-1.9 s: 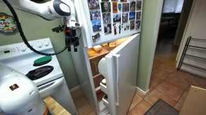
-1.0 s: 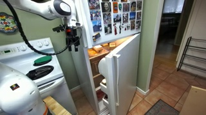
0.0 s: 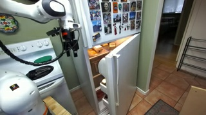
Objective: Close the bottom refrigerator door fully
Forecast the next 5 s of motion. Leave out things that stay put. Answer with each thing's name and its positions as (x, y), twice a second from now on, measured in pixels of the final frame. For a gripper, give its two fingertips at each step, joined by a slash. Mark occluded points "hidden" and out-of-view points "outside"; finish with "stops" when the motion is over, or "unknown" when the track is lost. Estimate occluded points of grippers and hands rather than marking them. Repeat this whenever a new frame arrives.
white lower refrigerator door: (122, 78) (122, 78) (122, 78) (122, 78) (122, 78) (122, 78) (122, 78) (120, 77) (118, 77) (117, 76) (116, 75)
gripper: (76, 57)/(70, 57) (85, 55)/(77, 53) (92, 55)/(83, 53) (95, 53)/(86, 51) (106, 46)/(96, 45) (117, 51)/(107, 50) (120, 58)/(109, 55) (116, 58)/(105, 54) (103, 57)/(92, 52) (97, 52)/(87, 47) (96, 53)/(86, 47)

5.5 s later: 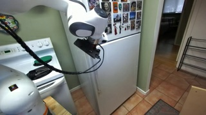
gripper: (93, 57)/(84, 50) (93, 59)/(85, 52) (93, 59)/(86, 51) (94, 60)/(90, 51) (96, 60)/(95, 50) (95, 62)/(95, 52) (91, 60)/(91, 51) (88, 59)/(88, 50) (94, 63)/(93, 53) (99, 65)/(94, 54) (102, 60)/(93, 51)

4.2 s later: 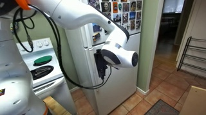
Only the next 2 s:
gripper: (97, 65)/(95, 54) (99, 63)/(92, 53) (104, 57)/(94, 49) (102, 53)/(90, 46) (96, 50)/(83, 43)

